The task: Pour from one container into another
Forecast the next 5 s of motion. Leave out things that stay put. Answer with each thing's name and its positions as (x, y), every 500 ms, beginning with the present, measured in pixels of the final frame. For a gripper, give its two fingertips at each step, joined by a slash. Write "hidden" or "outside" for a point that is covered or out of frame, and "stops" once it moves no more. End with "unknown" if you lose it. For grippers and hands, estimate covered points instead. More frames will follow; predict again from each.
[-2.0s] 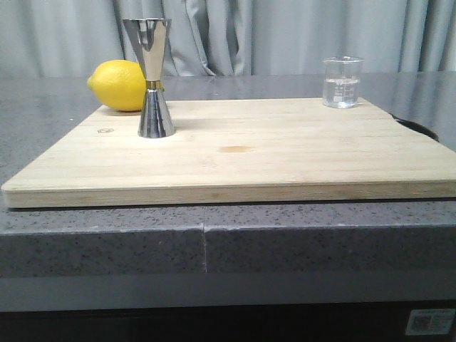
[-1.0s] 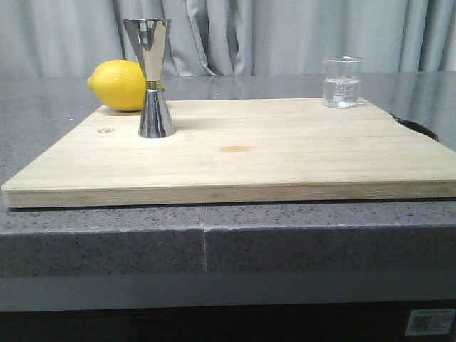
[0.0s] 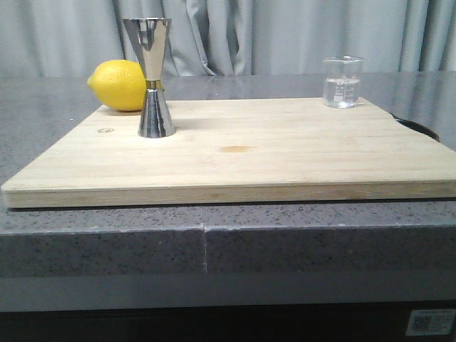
robot's left gripper: outside outside outside outside outside outside/(29, 6) (78, 44)/(108, 50) (131, 76)/(152, 84) (146, 78)/(166, 85) (155, 87)/(169, 91) (159, 84)/(166, 86)

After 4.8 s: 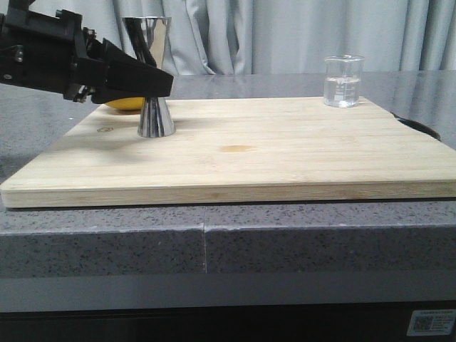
steel double jigger: (152, 77) (152, 76) (156, 64) (161, 54) (171, 53) (180, 54) (186, 54) (193, 54) (197, 54) stops
small clear glass beaker: (343, 82) (343, 82) (343, 82) (343, 82) (343, 82) (343, 82) (343, 82) (343, 82) (343, 82) (342, 81) (343, 52)
robot's left gripper: (158, 83)/(168, 86) (160, 84)/(165, 85) (164, 79)/(168, 80) (171, 58)/(174, 58) (187, 58)/(190, 59) (187, 58)/(190, 59) (194, 56)/(197, 57) (207, 57)/(210, 57) stops
robot's right gripper: outside outside outside (433, 49)/outside (370, 80)/(423, 73) (353, 82)/(402, 76) (334, 79)/(379, 74) (321, 84)/(364, 79) (325, 83)/(355, 79) (327, 82)/(353, 79) (328, 53)/(354, 49)

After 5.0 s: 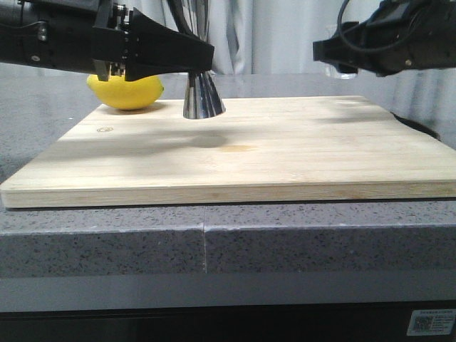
steel double jigger: (197, 54) (197, 56) (197, 64) (198, 67) (200, 69) (208, 71) (209, 72) (212, 76) (213, 74) stops
robot's left gripper: (207, 57)/(210, 58) (207, 59)/(210, 60) (208, 69)/(211, 70) (210, 74)/(212, 75) (212, 74)/(214, 75) (220, 76)/(222, 77) (221, 77)/(223, 78) (225, 81)/(227, 82) (226, 82)/(228, 84) (226, 83)/(228, 84) (228, 75)/(230, 76)
robot's right gripper: (328, 53)/(354, 49) outside outside outside outside outside outside outside outside outside outside

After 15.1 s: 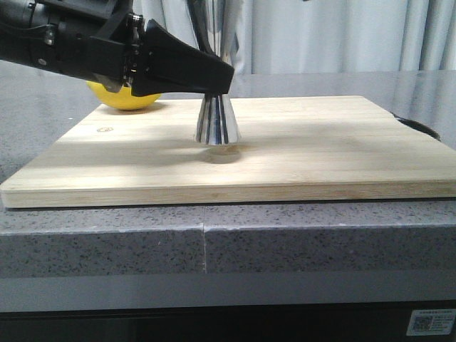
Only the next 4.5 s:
small clear glass beaker: hidden hidden (359, 1) (353, 29) (351, 62) (351, 71) (347, 83) (345, 87) stops
robot's right gripper: outside outside outside (341, 25)/(366, 20) (330, 69)/(353, 65) (333, 72)/(355, 68) (330, 84)/(352, 80) (328, 88)/(350, 83) (326, 91)/(348, 85) (327, 92)/(348, 86)

